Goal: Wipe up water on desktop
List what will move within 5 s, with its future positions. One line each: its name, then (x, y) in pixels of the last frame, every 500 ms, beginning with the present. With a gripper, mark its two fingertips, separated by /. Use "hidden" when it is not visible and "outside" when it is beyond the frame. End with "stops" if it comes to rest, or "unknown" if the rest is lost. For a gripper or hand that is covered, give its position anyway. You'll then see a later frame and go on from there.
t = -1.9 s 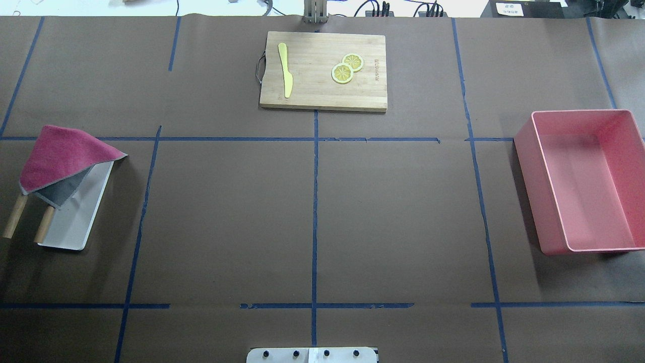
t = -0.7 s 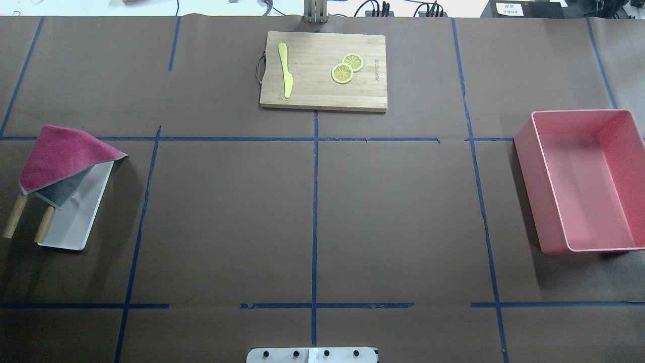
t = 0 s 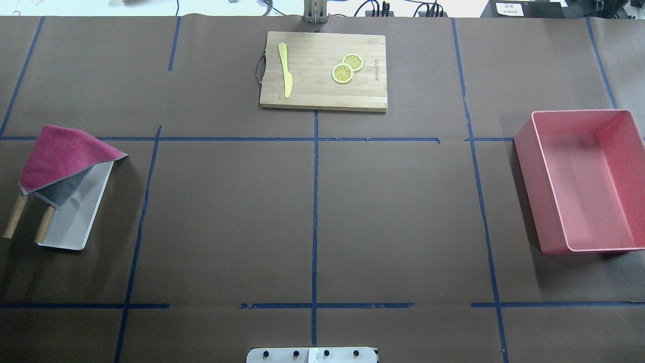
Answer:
pink and grey cloth: (66, 162) (66, 162) (66, 162) (66, 162) (66, 162) (65, 162) (67, 159) (73, 153) (114, 124) (202, 136) (258, 145)
robot's left gripper: outside outside/(29, 165) (7, 168)/(38, 171) (18, 171)/(34, 173) (20, 169)/(38, 171) (24, 169)/(37, 170) (32, 168)/(34, 169) (46, 156)/(48, 156) (84, 125)/(85, 125) (185, 132)/(186, 131) (251, 137)/(253, 136)
robot's right gripper: outside outside outside outside outside outside outside outside outside (599, 130)/(632, 123) (463, 132)/(498, 127)

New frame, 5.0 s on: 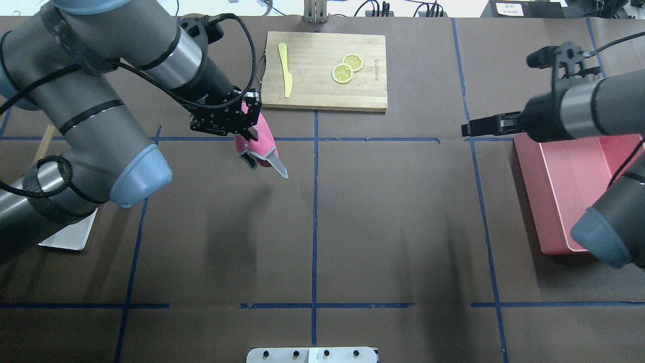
pink and grey cloth: (259, 145) (299, 151) (325, 165) (332, 169) (331, 175) (332, 179) (334, 180) (336, 180) (345, 180) (371, 191) (421, 208)
robot's left gripper: (253, 137)/(254, 136) (303, 139)/(304, 138) (331, 155)/(332, 155) (337, 157)/(338, 156) (340, 163)/(342, 162) (342, 172)/(344, 171) (342, 172)/(344, 172) (342, 172)/(344, 171) (323, 174)/(358, 155) (300, 138)/(343, 111) (255, 111)/(296, 86)
robot's right gripper: (460, 132)/(495, 128) (373, 160)/(410, 152) (335, 172)/(375, 161) (326, 185)/(366, 171) (324, 191)/(364, 175) (322, 198)/(361, 182) (329, 194)/(356, 183) (348, 190)/(350, 189) (354, 189)/(355, 189) (387, 194)/(388, 194) (434, 213)/(435, 213)

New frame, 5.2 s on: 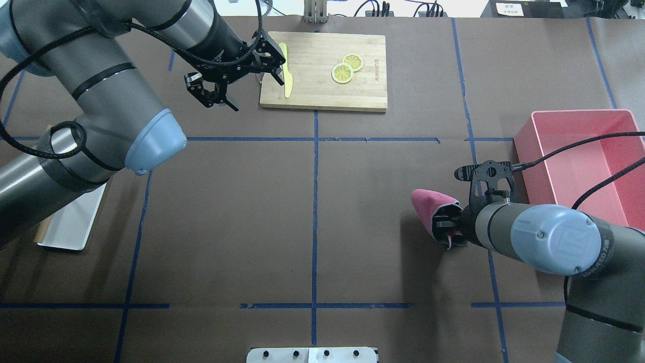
pink and grey cloth: (436, 214) (422, 221) (369, 225) (393, 227) (442, 228) (419, 221) (374, 220) (422, 223) (511, 200) (602, 172) (617, 179)
robot's left gripper: (239, 106)/(279, 82) (204, 95)/(245, 75) (190, 97)/(230, 78) (172, 95)/(213, 76) (163, 91)/(204, 73) (140, 83)/(182, 68) (94, 70)/(135, 61) (71, 66)/(113, 60) (44, 66)/(85, 66) (29, 71)/(71, 73) (25, 74)/(67, 76)
robot's right gripper: (449, 216)/(450, 216) (415, 218)/(416, 218) (343, 216)/(343, 216) (397, 227)/(398, 227) (464, 227)/(465, 227) (405, 215)/(405, 215) (353, 214)/(354, 214) (427, 221)/(428, 221) (505, 184)/(506, 184) (622, 168)/(623, 168) outside

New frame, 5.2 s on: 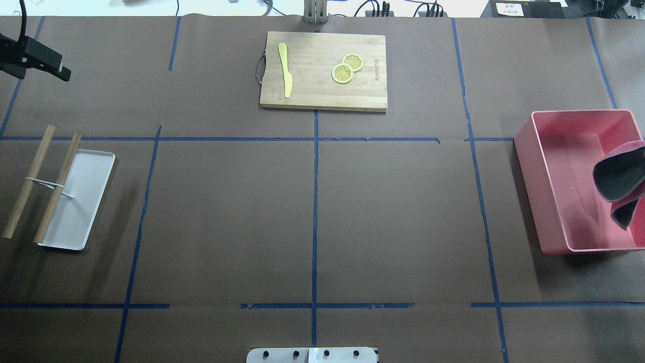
pink and grey cloth: (622, 180) (600, 188) (586, 195) stops
robot's left gripper: (25, 74)/(67, 76) (25, 74)/(66, 76) (24, 74)/(66, 76) (12, 78)/(53, 83) outside outside outside outside stops
robot's right gripper: outside (626, 177)/(629, 177) (615, 178)/(636, 179) (618, 165)/outside outside outside outside outside stops

